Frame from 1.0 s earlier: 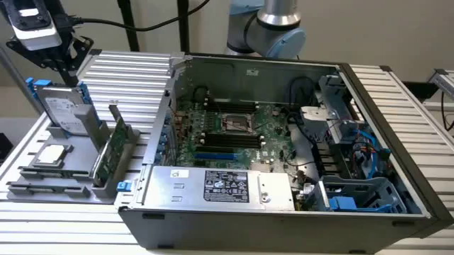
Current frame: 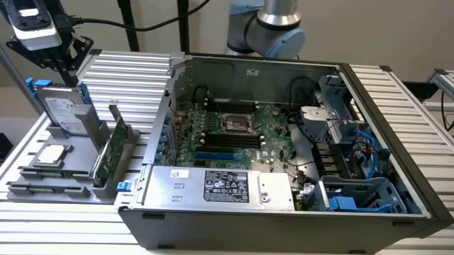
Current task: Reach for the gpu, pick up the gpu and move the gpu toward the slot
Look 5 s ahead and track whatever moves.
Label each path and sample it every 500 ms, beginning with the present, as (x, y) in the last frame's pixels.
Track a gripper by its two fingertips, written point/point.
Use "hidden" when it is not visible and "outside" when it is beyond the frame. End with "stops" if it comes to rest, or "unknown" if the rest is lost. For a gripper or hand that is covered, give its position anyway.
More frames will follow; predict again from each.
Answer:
black two-finger gripper: (70, 86)/(75, 86) (72, 90)/(76, 90) (74, 95)/(78, 94) (76, 99)/(80, 98) (78, 103)/(82, 102) (84, 107)/(88, 106) (88, 109)/(92, 108) (89, 110)/(94, 109) (89, 110)/(94, 109) (88, 110)/(95, 109) (83, 109)/(99, 109)

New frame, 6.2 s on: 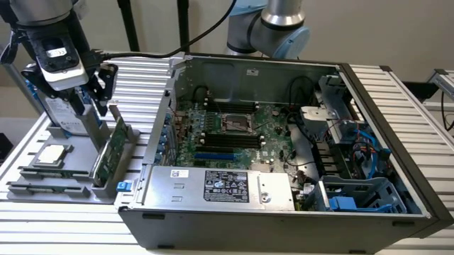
black two-finger gripper: (80, 115)/(104, 115) (81, 118)/(105, 118) (83, 122)/(106, 122) (84, 126)/(108, 126) (86, 129)/(109, 129) (87, 133)/(110, 133) (88, 136)/(111, 136) (89, 139)/(112, 139) (90, 142)/(113, 142) (91, 145)/(113, 145) (92, 147)/(114, 147)

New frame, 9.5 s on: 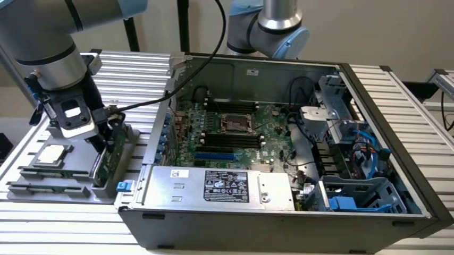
green graphics card: (111, 152) (110, 151) (110, 151) (110, 151) (110, 150) (108, 147) (107, 144) (105, 140) (103, 135) (101, 129) (101, 124)
black two-finger gripper: (100, 152)/(111, 151) (100, 151)/(110, 150) (100, 151)/(110, 150) (100, 150)/(110, 149) (99, 149)/(110, 149) (98, 147)/(109, 146) (97, 144)/(108, 143) (95, 138)/(107, 138) (94, 132)/(105, 132) (92, 127)/(103, 126) (92, 120)/(103, 120)

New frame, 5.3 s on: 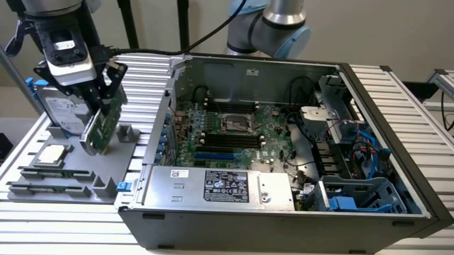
green graphics card: (103, 120) (110, 115) (118, 109) (126, 102) (136, 94) (147, 89) (159, 86) (173, 85) (187, 86) (203, 88) (218, 90)
black two-finger gripper: (95, 115)/(106, 115) (102, 108)/(114, 108) (110, 100)/(123, 100) (119, 91)/(132, 91) (130, 82)/(143, 82) (142, 75)/(156, 75) (155, 72)/(170, 72) (170, 72)/(184, 73) (185, 73)/(198, 74) (200, 75)/(213, 77) (215, 78)/(227, 79)

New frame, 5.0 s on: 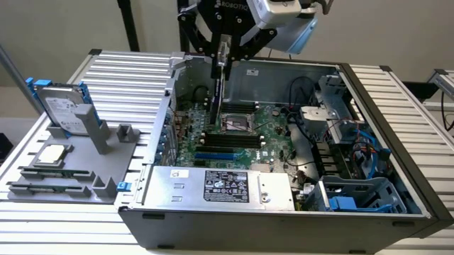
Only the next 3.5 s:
green graphics card: (218, 90) (229, 94) (239, 96) (245, 98) (251, 99) (254, 100) stops
black two-finger gripper: (215, 78)/(227, 79) (226, 81)/(239, 82) (235, 84)/(248, 86) (240, 87)/(253, 89) (246, 88)/(259, 89) (249, 89)/(262, 90) stops

